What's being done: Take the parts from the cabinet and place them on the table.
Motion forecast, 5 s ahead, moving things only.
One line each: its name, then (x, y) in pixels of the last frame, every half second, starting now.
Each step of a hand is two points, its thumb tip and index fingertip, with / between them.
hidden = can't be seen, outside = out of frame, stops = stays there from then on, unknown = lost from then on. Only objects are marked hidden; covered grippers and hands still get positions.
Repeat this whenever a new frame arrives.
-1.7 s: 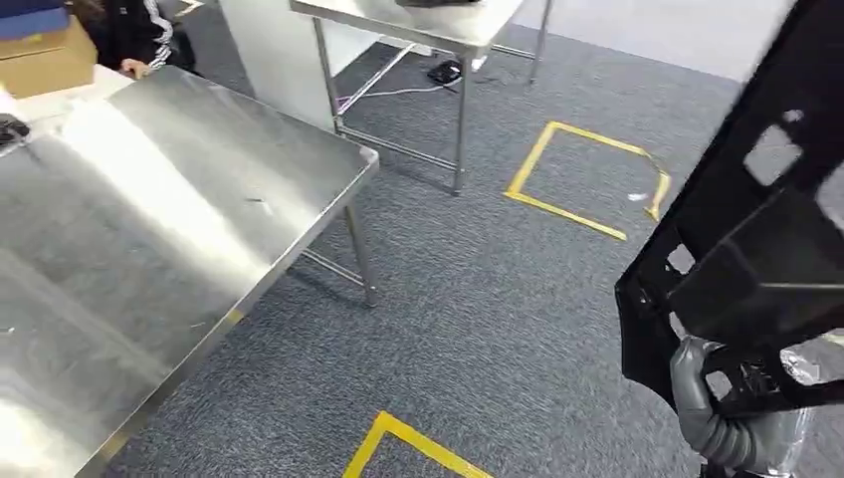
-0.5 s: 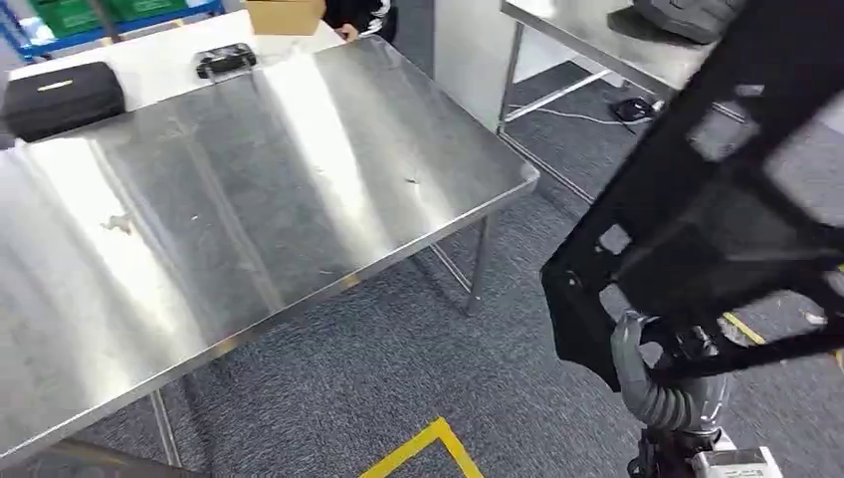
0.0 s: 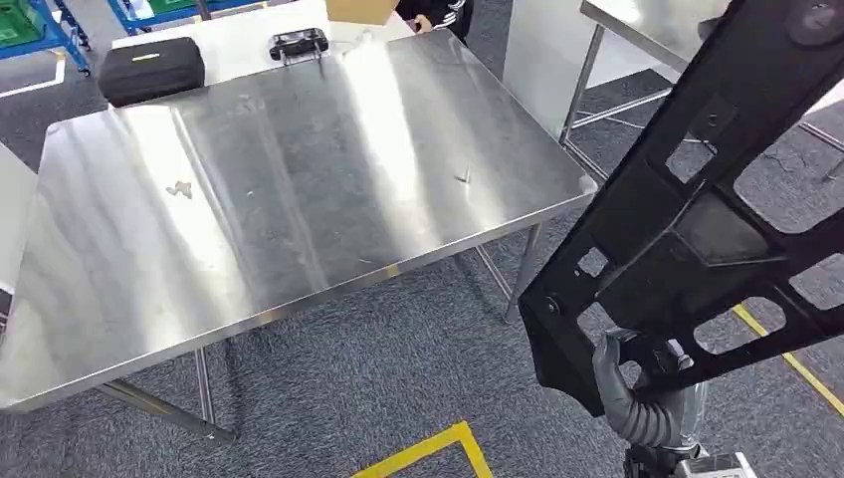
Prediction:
black plastic panel with cutouts: (705, 191) (697, 175) (691, 163) (689, 165) (690, 173) (691, 175) (692, 178) (697, 168) stops
right robot hand: (612, 333)/(642, 313) (598, 317)/(633, 299) (589, 307)/(627, 290) (590, 310)/(626, 293) (591, 318)/(625, 299) (592, 321)/(626, 301) (593, 324)/(626, 303) (601, 311)/(634, 291) (606, 303)/(640, 284) (607, 296)/(642, 278) (599, 302)/(633, 282)

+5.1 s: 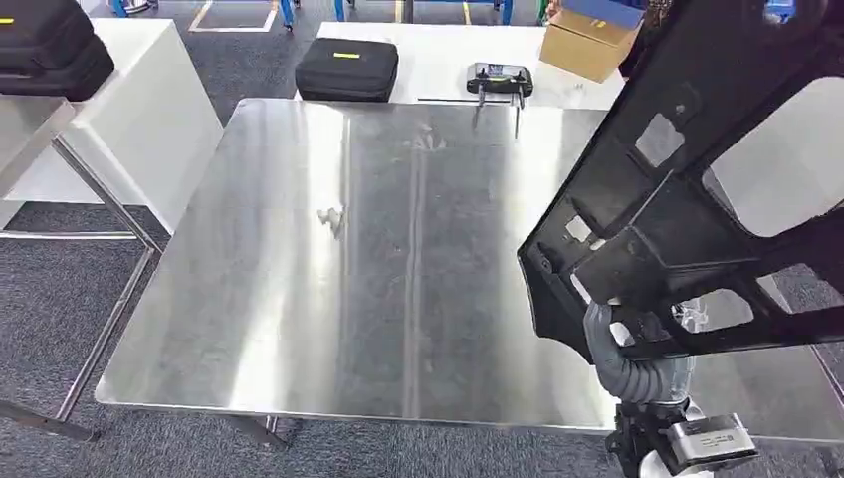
black plastic panel with cutouts: (699, 174) (702, 182) (696, 198) (681, 208) (590, 227) (543, 227) (551, 211) (537, 211) (524, 217) (530, 214) (497, 214)
right robot hand: (597, 304)/(630, 284) (596, 302)/(630, 283) (592, 308)/(626, 288) (586, 310)/(620, 289) (552, 306)/(578, 284) (535, 309)/(559, 284) (535, 310)/(560, 281) (533, 311)/(557, 282) (531, 312)/(555, 284) (533, 314)/(557, 285) (525, 315)/(548, 290)

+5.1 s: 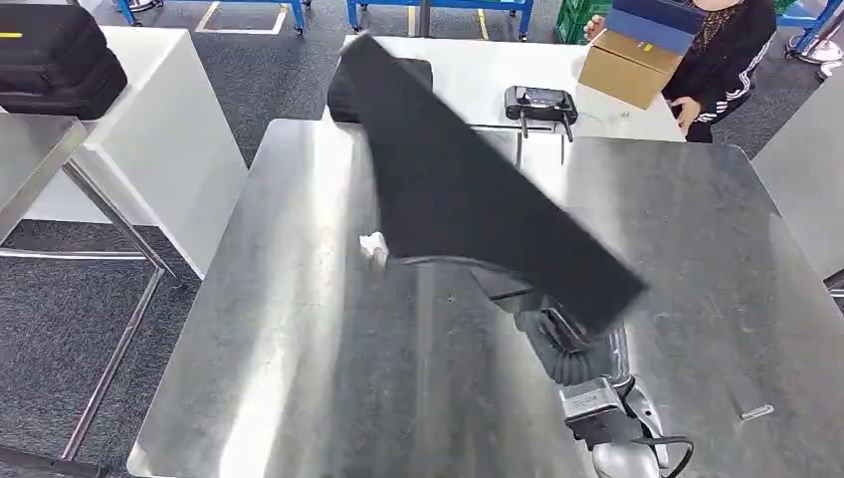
black plastic panel with cutouts: (491, 214) (433, 211) (468, 206) (517, 203) (511, 221) (509, 228) (519, 224) (525, 214) (528, 214) (541, 208) (540, 207)
right robot hand: (524, 316)/(546, 290) (517, 250)/(509, 218) (541, 238)/(531, 207) (567, 240)/(562, 207) (558, 242)/(566, 183) (552, 243)/(567, 170) (559, 235)/(571, 157) (566, 222)/(580, 134) (567, 216)/(582, 127) (570, 198)/(592, 102) (571, 202)/(581, 101)

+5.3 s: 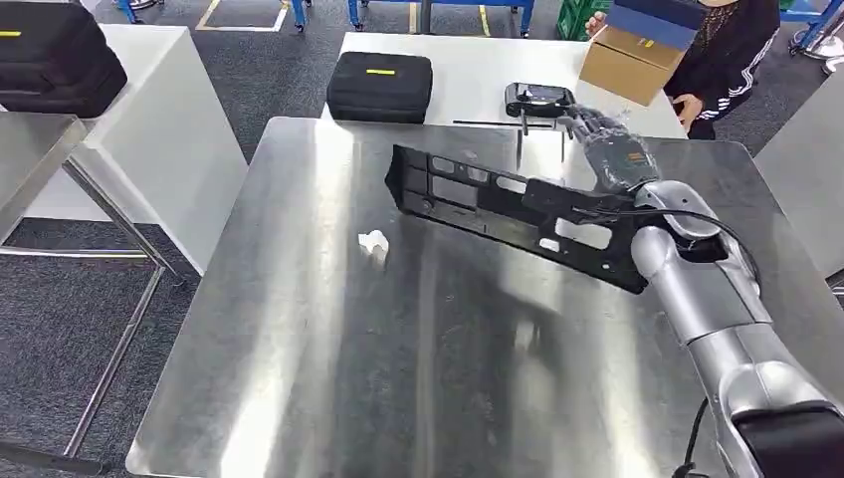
black plastic panel with cutouts: (526, 217) (520, 228) (520, 228) (520, 228) (520, 228) (520, 228) (520, 228) (513, 221) (505, 205) (506, 178) (507, 151)
right robot hand: (568, 215)/(559, 119) (576, 244)/(543, 173) (575, 237)/(546, 163) (559, 208)/(526, 113) (571, 229)/(565, 154) (582, 262)/(588, 194) (600, 325)/(587, 234) (632, 374)/(589, 255) (659, 392)/(594, 256) (656, 387)/(591, 253) (653, 382)/(588, 250)

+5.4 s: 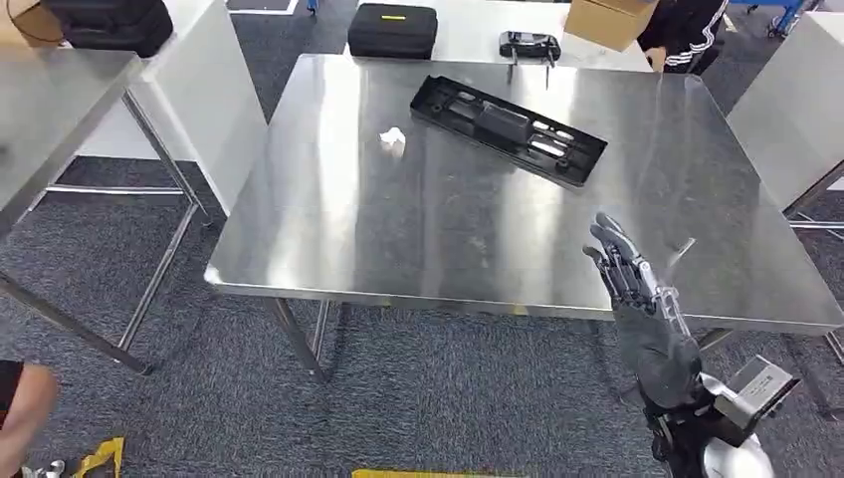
black plastic panel with cutouts: (508, 129) (511, 112) (514, 95) (508, 74) (504, 54) (506, 40) (493, 29) (496, 19) (475, 12) (454, 6) (409, 3)
right robot hand: (650, 378)/(585, 248) (660, 423)/(616, 329) (671, 469)/(647, 410) outside outside outside outside outside outside outside outside

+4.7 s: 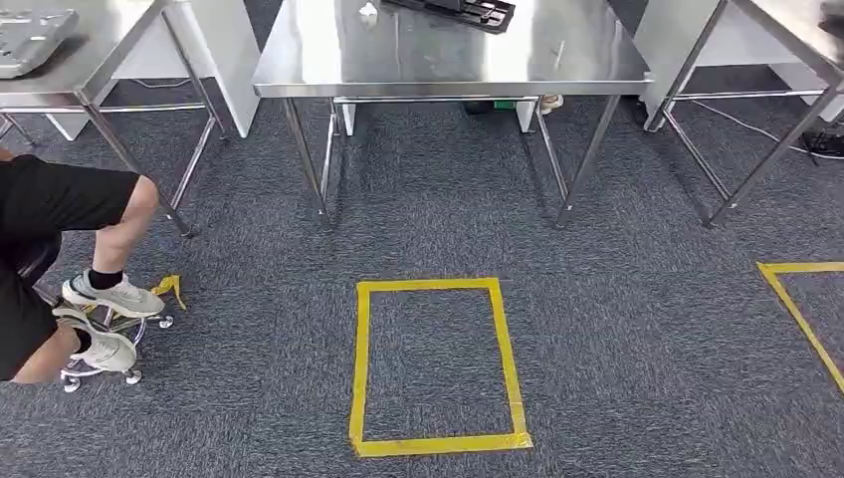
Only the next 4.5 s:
black plastic panel with cutouts: (446, 4) (384, 2) (301, 3) (207, 8) (124, 28) (45, 47) hidden hidden hidden hidden

